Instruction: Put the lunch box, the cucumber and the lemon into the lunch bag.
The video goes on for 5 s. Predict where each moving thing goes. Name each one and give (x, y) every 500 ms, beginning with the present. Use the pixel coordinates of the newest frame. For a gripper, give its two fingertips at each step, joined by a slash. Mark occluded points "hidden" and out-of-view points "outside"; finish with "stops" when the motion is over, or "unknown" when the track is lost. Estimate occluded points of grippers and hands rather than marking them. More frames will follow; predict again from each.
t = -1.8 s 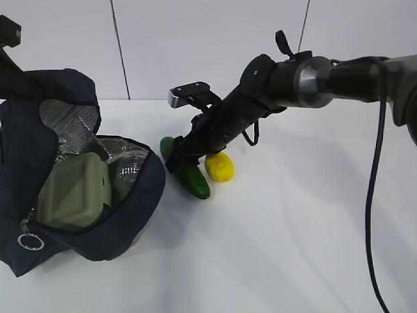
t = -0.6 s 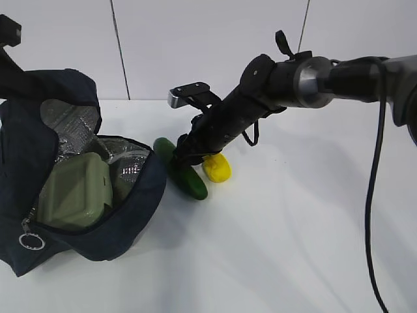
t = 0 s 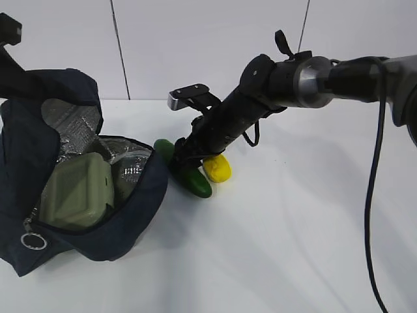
navy lunch bag: (75, 175) (77, 174) (78, 173) (78, 169) (79, 163) (78, 152) (76, 142) (75, 137) (76, 130) (79, 139) (81, 146)
olive green lunch box: (76, 192) (80, 192) (80, 191) (81, 187) (83, 183) (85, 171) (86, 161) (86, 155) (89, 148) (92, 156) (96, 164)
green cucumber: (183, 168) (182, 169) (180, 171) (180, 151) (187, 127) (172, 116) (158, 107) (150, 101) (120, 113) (107, 109) (100, 114)
yellow lemon: (216, 167) (223, 168) (228, 166) (225, 167) stops
robot's left gripper: (37, 88)/(37, 88) (37, 88)/(38, 88) (37, 85)/(37, 85) (37, 81)/(37, 81) (42, 78)/(42, 78) (43, 70)/(43, 70) (42, 58)/(42, 58) (49, 54)/(49, 54) (47, 49)/(47, 49) (57, 63)/(57, 63) (55, 60)/(55, 60)
robot's right gripper: (172, 170)/(188, 160) (173, 176)/(189, 165) (175, 176)/(186, 169) (176, 157)/(187, 149) (192, 128)/(205, 127) (174, 100)/(188, 103) (152, 108)/(169, 111) (144, 95)/(162, 99) (112, 111)/(131, 113) (99, 105)/(119, 108) (89, 112)/(107, 113)

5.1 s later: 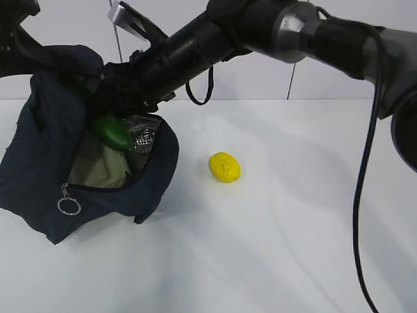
olive green lunch box: (96, 166) (101, 173) (97, 170) stops
green cucumber: (99, 115) (88, 176) stops
robot's right gripper: (89, 116)/(107, 117) (86, 128)/(110, 128) (106, 151)/(129, 146) (165, 109)/(186, 98) (208, 129)/(226, 113) (210, 158)/(227, 142) (211, 172)/(227, 156) (214, 171)/(230, 155) (214, 171)/(230, 155) (215, 176)/(230, 159) (217, 174)/(229, 161)

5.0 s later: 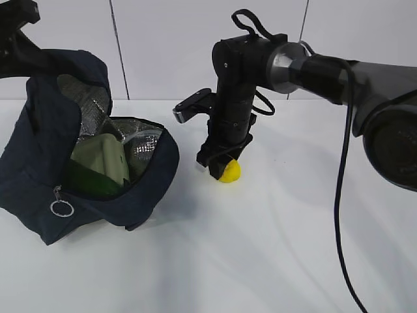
olive green lunch box: (96, 170) (95, 171) (94, 171) (94, 170) (94, 171) (94, 171) (94, 171) (94, 171) (90, 172) (87, 172) (90, 169)
green cucumber: (87, 178) (86, 178) (84, 178) (85, 177) (87, 179) (85, 179) (84, 179) (84, 179) (80, 182) stops
yellow lemon: (225, 168) (201, 146) (177, 124) (128, 118) (112, 145) (123, 142) (126, 141) (126, 141) (119, 143) (115, 145) (117, 138)
robot's left gripper: (53, 64)/(53, 64) (52, 65)/(52, 65) (51, 66)/(51, 66) (51, 64)/(51, 64) (53, 66)/(53, 66) (54, 68)/(54, 68) (54, 68)/(54, 68) (54, 68)/(54, 68) (55, 69)/(55, 69) (54, 70)/(54, 70) (55, 80)/(55, 80)
robot's right gripper: (217, 174)/(229, 161) (213, 149)/(228, 137) (165, 125)/(184, 121) (114, 114)/(135, 116) (87, 127)/(114, 125) (114, 155)/(137, 146) (153, 123)/(177, 111) (146, 129)/(172, 122) (143, 153)/(168, 147) (146, 152)/(153, 151) (146, 138)/(147, 138)

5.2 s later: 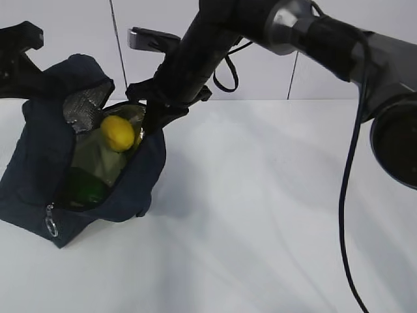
navy lunch bag: (81, 150) (99, 142) (117, 134) (135, 126) (151, 138) (169, 158) (186, 165) (188, 172) (180, 174) (173, 175) (172, 175)
green cucumber: (79, 184) hidden hidden hidden (145, 185) hidden hidden hidden hidden hidden hidden
yellow lemon: (118, 133) (124, 130) (130, 128) (135, 125) (149, 135) hidden hidden hidden hidden hidden hidden
robot's left gripper: (55, 90)/(55, 90) (63, 96)/(63, 96) (96, 108)/(96, 108) (108, 93)/(108, 93) (122, 99)/(122, 99) (146, 116)/(146, 116) (167, 126)/(167, 126) (174, 145)/(174, 145) (172, 146)/(172, 146) (124, 126)/(151, 122) (102, 103)/(129, 105)
robot's right gripper: (150, 128)/(151, 128) (148, 96)/(149, 96) (158, 77)/(158, 77) (169, 66)/(170, 66) (189, 83)/(189, 83) (209, 98)/(209, 98) (223, 104)/(224, 104) (228, 104)/(229, 103) (223, 109)/(226, 108) (204, 115)/(226, 104) (195, 80)/(221, 72)

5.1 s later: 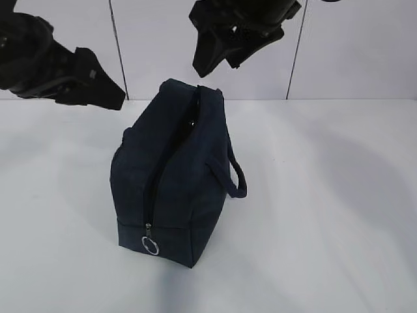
navy lunch bag: (172, 175) (172, 175) (172, 175) (171, 175) (170, 175) (171, 174) (179, 174) (189, 173) (193, 173) (197, 170) (199, 169)
robot's left gripper: (94, 96)/(122, 99) (68, 116)/(96, 120) (67, 155)/(94, 159) (95, 181)/(115, 196) (118, 205)/(131, 223) (127, 220)/(130, 225) (143, 221)/(143, 221) (152, 222)/(152, 222) (154, 222)/(154, 222) (163, 212)/(163, 212) (167, 210)/(167, 210)
robot's right gripper: (199, 73)/(225, 65) (206, 111)/(234, 105) (191, 208)/(217, 199) (196, 247)/(220, 233) (190, 267)/(214, 251) (188, 283)/(210, 266) (192, 296)/(213, 274) outside/(201, 295) (199, 304)/(210, 276) (193, 276)/(205, 249) (200, 259)/(213, 235)

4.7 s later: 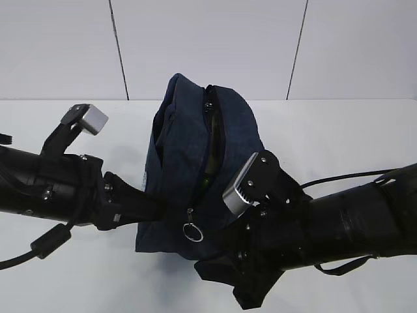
robot's right gripper: (197, 275)/(210, 250) (195, 250)/(207, 227) (182, 255)/(194, 233) (184, 250)/(191, 238) (186, 247)/(193, 236) (185, 246)/(190, 238) (181, 239)/(185, 231) (181, 239)/(185, 231) (187, 234)/(188, 233) (188, 236)/(189, 235) (192, 245)/(192, 244)

